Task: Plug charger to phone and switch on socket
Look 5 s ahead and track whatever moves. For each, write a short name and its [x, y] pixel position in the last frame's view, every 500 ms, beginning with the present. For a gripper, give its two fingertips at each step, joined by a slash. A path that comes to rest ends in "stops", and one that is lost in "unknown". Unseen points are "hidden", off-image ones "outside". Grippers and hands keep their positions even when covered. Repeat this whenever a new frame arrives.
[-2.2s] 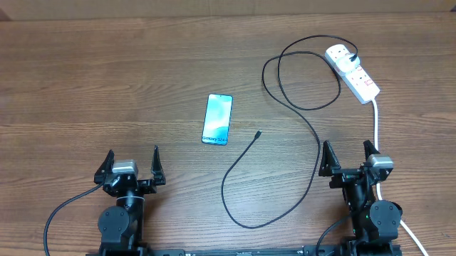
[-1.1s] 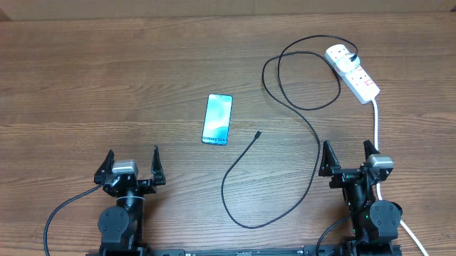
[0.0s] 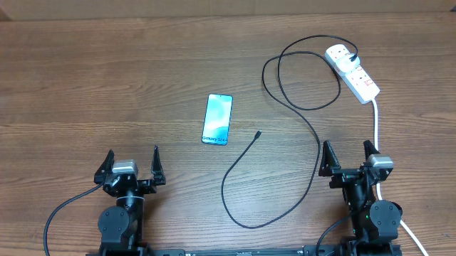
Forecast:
robot's left gripper: [114, 152]/[153, 149] [114, 152]/[153, 149] [114, 152]/[153, 149] [111, 152]/[151, 148] [128, 137]/[172, 151] [118, 125]/[168, 145] [176, 76]/[205, 109] [179, 78]/[222, 89] [192, 89]/[231, 92] [198, 103]/[233, 106] [200, 112]/[231, 114]

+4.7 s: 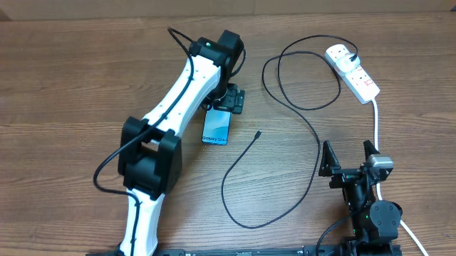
robot's left gripper: [201, 108]/[234, 112] [197, 111]/[229, 113] [199, 111]/[231, 113] [200, 112]/[231, 114] [201, 116]/[231, 118] [202, 118]/[233, 120] stops

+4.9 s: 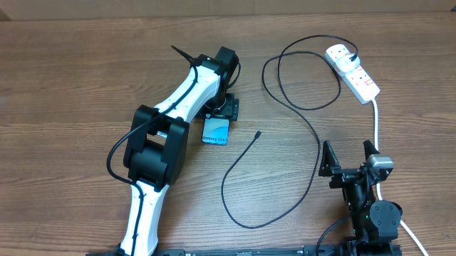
smartphone with blue screen: [217, 119] [217, 119] [217, 119] [217, 124] [216, 128] [220, 128] [231, 119] [238, 102] [240, 95] [242, 89] [242, 89]
robot's left gripper: [205, 118]/[230, 120] [206, 118]/[229, 120] [206, 119]/[229, 120] [206, 127]/[228, 127] [205, 132]/[226, 130] [210, 133]/[231, 128] [224, 126]/[240, 115] [233, 107]/[241, 89] [239, 98]/[242, 77] stops
robot's right gripper: [327, 143]/[364, 141] [327, 143]/[364, 141] [327, 143]/[364, 141] [327, 143]/[364, 141] [327, 143]/[364, 141] [327, 143]/[364, 141] [327, 143]/[364, 141] [327, 143]/[364, 141] [327, 143]/[364, 141] [310, 156]/[339, 136] [315, 135]/[348, 125]

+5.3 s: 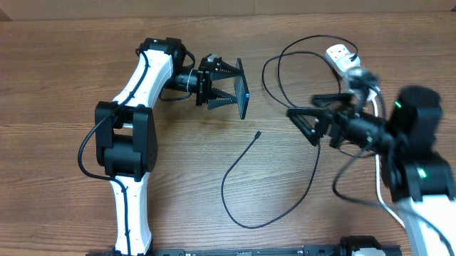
smartphone with blue screen: [242, 89] [242, 88] [242, 88] [242, 88] [242, 88] [242, 87] [242, 87] [241, 87] [241, 87] [244, 85] [253, 81]
robot's right gripper: [289, 113]/[310, 99] [233, 116]/[269, 108] [228, 98]/[266, 99] [233, 99]/[260, 100] [236, 101]/[252, 101] [239, 102]/[250, 102] [241, 102]/[249, 102] [241, 102]/[247, 102] [246, 102]/[246, 102] [248, 98]/[248, 98] [256, 92]/[256, 92]

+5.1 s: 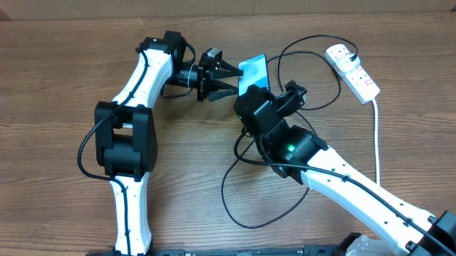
smartphone with blue screen: [254, 80] [244, 81] [244, 83] [242, 85] [240, 85] [238, 86] [232, 90] [214, 83] [192, 68] [186, 69] [185, 70]
robot's left gripper: [240, 88]/[242, 74] [240, 88]/[242, 73] [241, 85]/[241, 76] [241, 83]/[241, 78] [241, 81]/[241, 81] [241, 82]/[241, 82] [233, 91]/[233, 91] [210, 73]/[210, 73] [191, 68]/[191, 68] [185, 71]/[185, 71] [184, 72]/[184, 72]
robot's right gripper: [253, 91]/[253, 91] [244, 93]/[244, 93] [243, 95]/[243, 95] [241, 96]/[241, 96] [241, 95]/[241, 95] [237, 85]/[240, 107] [260, 82]/[281, 100] [271, 105]/[298, 121] [253, 124]/[278, 137] [255, 116]/[279, 127] [259, 121]/[276, 131]

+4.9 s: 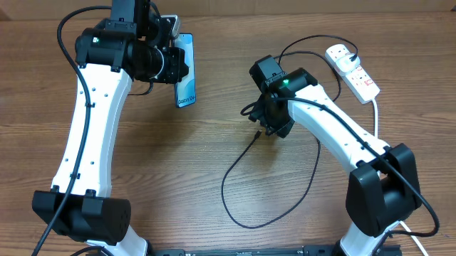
smartphone with blue screen: [185, 70] [185, 70] [185, 70] [185, 69] [185, 69] [185, 69] [185, 69] [185, 70] [185, 70] [186, 64] [187, 50]
robot's left gripper: [184, 72]/[184, 72] [184, 72]/[184, 72] [184, 71]/[184, 71] [184, 70]/[184, 70] [184, 70]/[184, 70] [184, 70]/[184, 70] [184, 70]/[184, 70] [184, 71]/[184, 71] [184, 71]/[184, 71] [184, 71]/[184, 71] [183, 48]/[183, 48]
robot's right gripper: [258, 120]/[275, 129] [256, 132]/[270, 140] [234, 128]/[260, 141] [243, 129]/[273, 140] [246, 140]/[272, 150] [252, 136]/[265, 142] [252, 139]/[260, 143] [253, 138]/[261, 142] [253, 138]/[259, 141] [255, 140]/[255, 140] [243, 123]/[243, 123]

